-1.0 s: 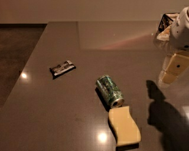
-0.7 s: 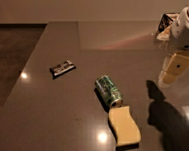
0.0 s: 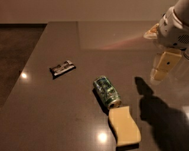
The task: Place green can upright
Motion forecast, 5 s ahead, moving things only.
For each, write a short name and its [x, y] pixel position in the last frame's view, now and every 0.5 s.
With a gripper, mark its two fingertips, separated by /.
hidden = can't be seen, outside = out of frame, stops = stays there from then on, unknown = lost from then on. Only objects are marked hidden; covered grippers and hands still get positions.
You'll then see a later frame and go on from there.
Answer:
green can: [107, 93] [108, 92] [108, 92] [108, 92] [108, 92] [108, 92] [110, 91] [112, 91] [112, 90] [109, 83] [102, 72]
robot gripper: [144, 37]/[153, 83] [126, 41]/[146, 90] [111, 50]/[142, 94] [97, 61]/[140, 97] [89, 72]/[139, 95] [88, 82]/[139, 91] [89, 91]/[140, 91] [99, 95]/[131, 93] [101, 96]/[126, 93] [97, 84]/[119, 89] [92, 65]/[110, 80]

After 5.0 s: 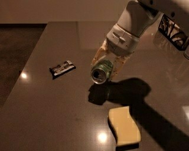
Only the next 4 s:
green can: [102, 72] [102, 68] [103, 65] [104, 65] [105, 65] [107, 65] [108, 65] [108, 67] [110, 69]
robot gripper: [92, 65]/[110, 80] [94, 61]/[106, 76] [97, 56]/[103, 72] [100, 56]/[102, 69] [105, 56]/[104, 68] [107, 56]/[105, 68] [108, 56]/[107, 68] [108, 57]/[107, 72] [106, 55]/[110, 80]

